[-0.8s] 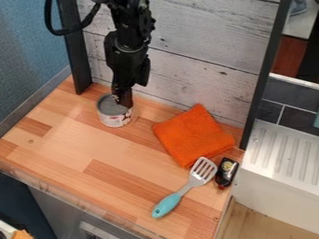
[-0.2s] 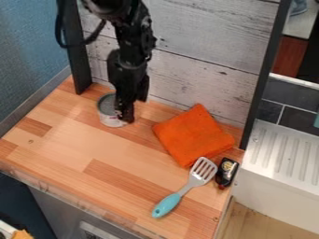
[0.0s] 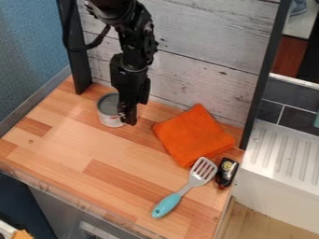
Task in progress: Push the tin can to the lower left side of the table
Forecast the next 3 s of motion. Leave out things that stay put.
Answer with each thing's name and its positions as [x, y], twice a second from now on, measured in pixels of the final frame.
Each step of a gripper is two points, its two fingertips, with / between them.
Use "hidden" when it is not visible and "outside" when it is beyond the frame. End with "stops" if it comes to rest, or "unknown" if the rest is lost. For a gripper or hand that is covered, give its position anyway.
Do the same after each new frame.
tin can: [115, 110] [110, 107] [100, 105] [77, 112] [54, 116] [37, 121] [27, 124]
black robot gripper: [132, 125]/[130, 122] [127, 118]/[126, 114] [118, 112]/[118, 109] [97, 117]/[97, 113] [76, 118]/[75, 114] [60, 121]/[59, 117] [50, 123]/[50, 119]

